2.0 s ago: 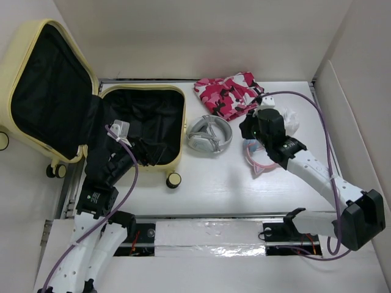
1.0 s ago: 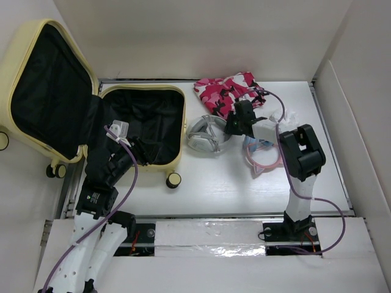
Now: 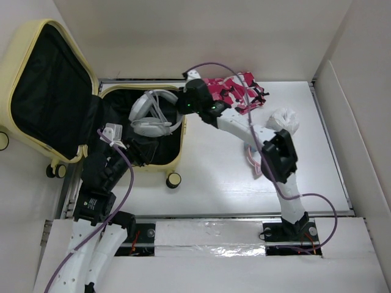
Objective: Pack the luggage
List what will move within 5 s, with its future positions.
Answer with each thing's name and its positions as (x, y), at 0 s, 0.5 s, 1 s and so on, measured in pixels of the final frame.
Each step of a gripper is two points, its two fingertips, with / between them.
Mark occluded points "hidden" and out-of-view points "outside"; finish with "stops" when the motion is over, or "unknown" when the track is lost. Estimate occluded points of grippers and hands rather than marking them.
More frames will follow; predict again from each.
white-grey headphones: (156, 113) (131, 140) stops
pink and blue cat-ear headphones: (267, 151) (267, 151) (267, 151) (267, 151) (263, 148) (254, 144) (200, 121) (146, 101) (143, 111) stops
robot's right gripper: (175, 105)/(177, 105) (142, 123)/(155, 119) (267, 125)/(272, 128) (286, 149)/(294, 156) (276, 147)/(284, 153) (270, 155)/(271, 156) (215, 125)/(217, 125) (160, 103)/(161, 104) (158, 103)/(165, 104) (282, 97)/(296, 111) (295, 122)/(296, 124)

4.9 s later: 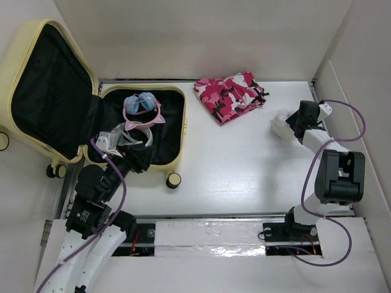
white drawstring bag: (287, 124) (252, 106) (160, 114) (148, 122) (153, 124) (160, 132) (162, 137) (163, 140) stops
robot's left gripper: (146, 142)/(153, 144) (146, 143)/(154, 144) (147, 143)/(154, 144) (147, 143)/(154, 144) (147, 143)/(154, 144) (147, 143)/(155, 144) (147, 143)/(154, 144) (148, 141)/(154, 142) (165, 126)/(165, 126) (198, 117)/(200, 116) (209, 118)/(219, 117)
robot's right gripper: (294, 120)/(301, 128) (263, 106)/(266, 108) (173, 108)/(175, 108) (161, 124)/(164, 124) (157, 111)/(159, 111) (167, 132)/(178, 132) (169, 131)/(182, 129) (165, 136)/(165, 136) (209, 100)/(209, 100) (229, 111)/(241, 117) (237, 116)/(237, 116)

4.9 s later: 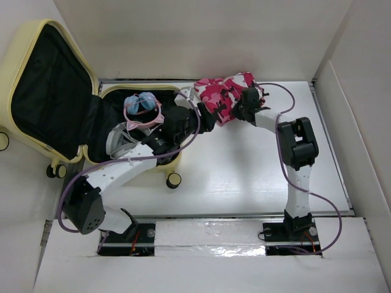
pink camouflage garment: (229, 98) (235, 108) (241, 119) (245, 123) (249, 121) (231, 112) (193, 97) (144, 109) (139, 113) (136, 113) (136, 114)
robot's left gripper: (205, 118)/(214, 117) (218, 127)/(230, 125) (218, 141)/(232, 137) (218, 140)/(231, 132) (227, 130)/(233, 127) (225, 123)/(225, 123) (193, 85)/(193, 85) (117, 117)/(117, 116) (110, 125)/(111, 123) (92, 128)/(92, 128) (49, 160)/(58, 138)
robot's right gripper: (233, 112)/(233, 112) (254, 131)/(254, 131) (252, 132)/(265, 142) (257, 122)/(270, 129) (253, 126)/(266, 128) (258, 130)/(270, 130) (256, 130)/(269, 131) (257, 129)/(271, 131) (256, 130)/(269, 131) (258, 133)/(258, 133) (246, 139)/(251, 138)

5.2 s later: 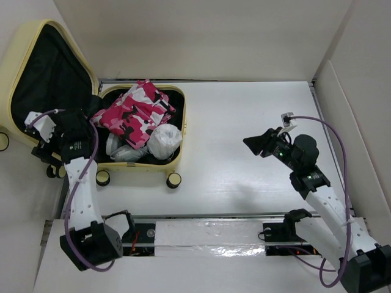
yellow suitcase: (90, 105) (101, 105) (123, 104) (137, 106) (143, 118) (144, 119) (146, 119) (169, 118) (199, 119) stops
white-grey headphones: (129, 141) (132, 141) (142, 137) hidden hidden hidden hidden hidden hidden hidden hidden
white drawstring bag: (164, 140) (167, 139) (178, 132) (178, 131) hidden hidden hidden hidden hidden hidden hidden
pink camouflage garment: (136, 114) (138, 113) (144, 108) (145, 108) hidden hidden hidden hidden hidden hidden hidden
robot's left gripper: (42, 158)/(50, 141) (49, 139)/(50, 138) (98, 137)/(103, 135) (152, 138)/(165, 142) (153, 116)/(166, 121) (78, 116)/(87, 108) (73, 132)/(79, 124) (116, 146)/(121, 139) (138, 137)/(148, 130) (129, 84)/(138, 75) (141, 114)/(148, 106)
robot's right gripper: (243, 139)/(249, 138) (239, 140)/(245, 139) (231, 143)/(239, 141) (231, 141)/(241, 139) (238, 138)/(238, 138) (231, 144)/(231, 144) (235, 140)/(235, 140) (243, 138)/(243, 138) (254, 134)/(255, 134) (255, 137)/(255, 137) (253, 122)/(253, 122)

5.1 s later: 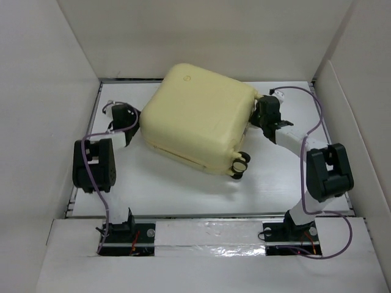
yellow suitcase: (197, 119) (201, 123) (201, 129) (201, 129) (199, 127) (196, 125) (198, 124) stops
robot's left gripper: (139, 123)/(145, 114) (156, 159)/(161, 155) (157, 167)/(164, 162) (156, 161)/(162, 157) (161, 156)/(162, 155) (167, 164)/(169, 163) (175, 168)/(181, 166) (176, 173)/(176, 173) (191, 175)/(193, 176) (187, 172)/(191, 172) (191, 172)/(194, 172)
robot's right gripper: (251, 116)/(251, 116) (226, 86)/(234, 88) (225, 81)/(227, 81) (266, 136)/(266, 136) (260, 140)/(260, 140) (256, 111)/(259, 112) (260, 119)/(260, 119) (239, 164)/(240, 163) (234, 168)/(239, 166) (233, 166)/(236, 165) (230, 167)/(231, 166)

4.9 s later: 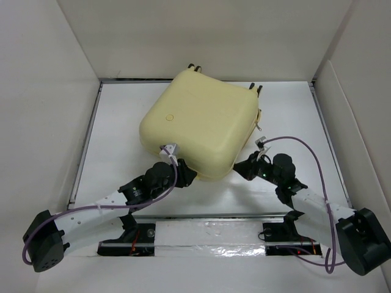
yellow suitcase: (200, 123) (200, 123) (199, 123) (199, 123) (200, 122) (201, 122) (202, 120) (203, 116) (201, 113) (196, 125) (195, 127)
robot's left gripper: (191, 172)/(194, 172) (192, 171)/(195, 172) (193, 170)/(196, 170) (193, 170)/(196, 170) (193, 170)/(195, 170) (196, 173)/(198, 174) (205, 170)/(207, 170) (204, 168)/(206, 169) (192, 160)/(203, 161) (122, 92)/(131, 84) (136, 116)/(142, 109)
robot's right gripper: (231, 166)/(232, 166) (228, 172)/(232, 168) (228, 168)/(231, 165) (231, 164)/(235, 162) (230, 163)/(232, 162) (229, 164)/(229, 164) (224, 178)/(224, 178) (212, 178)/(212, 178) (207, 174)/(207, 174) (209, 188)/(209, 188) (207, 192)/(207, 192)

